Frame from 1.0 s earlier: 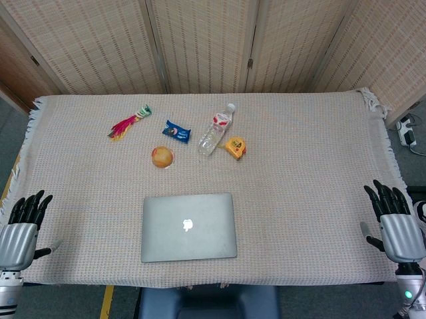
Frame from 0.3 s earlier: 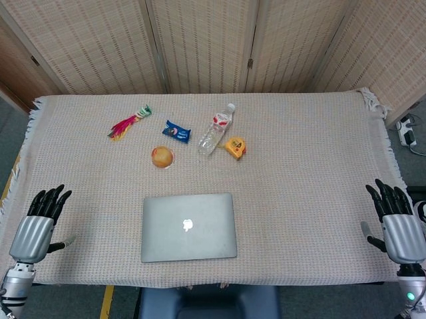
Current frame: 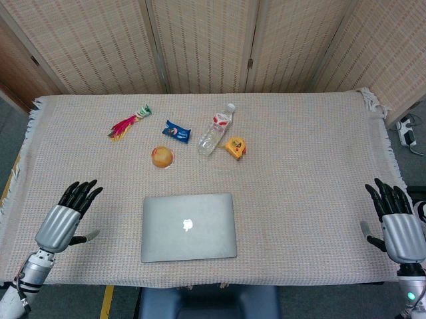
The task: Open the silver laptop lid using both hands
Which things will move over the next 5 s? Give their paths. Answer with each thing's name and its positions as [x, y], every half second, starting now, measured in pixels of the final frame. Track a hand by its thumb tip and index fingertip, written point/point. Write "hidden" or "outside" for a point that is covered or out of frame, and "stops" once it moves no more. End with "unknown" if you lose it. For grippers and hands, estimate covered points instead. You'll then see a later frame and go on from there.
silver laptop: [188, 227] [188, 227] [188, 227] [188, 227] [188, 227] [188, 226] [186, 216] [181, 201] [179, 195] stops
left robot hand: [99, 230]/[102, 188] [146, 252]/[170, 215] [181, 264]/[210, 232] [194, 264]/[223, 234] [196, 263]/[224, 233] [194, 259]/[220, 230] [189, 249]/[212, 225] [184, 223]/[201, 203] [183, 204]/[197, 182] [184, 201]/[199, 179] [185, 198]/[200, 175]
right robot hand: [361, 221]/[365, 185] [356, 221]/[358, 184] [351, 221]/[351, 185] [351, 221]/[352, 184] [352, 220]/[353, 185] [350, 221]/[351, 185] [344, 223]/[344, 188] [325, 232]/[317, 199] [288, 239]/[265, 218] [244, 238]/[221, 223] [221, 236]/[199, 223]

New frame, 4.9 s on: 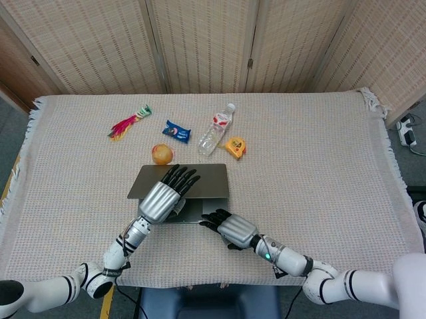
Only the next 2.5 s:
silver laptop: [180, 193] [180, 191] [180, 189] [180, 180] [178, 173] [177, 171]
left robot hand: [185, 199]/[200, 176] [186, 194]/[201, 169] [172, 175]/[181, 142] [147, 148]/[147, 115] [136, 139]/[132, 106] [134, 138]/[128, 104]
right robot hand: [222, 237]/[199, 223] [219, 235]/[197, 223] [217, 233]/[196, 219] [216, 232]/[195, 218] stops

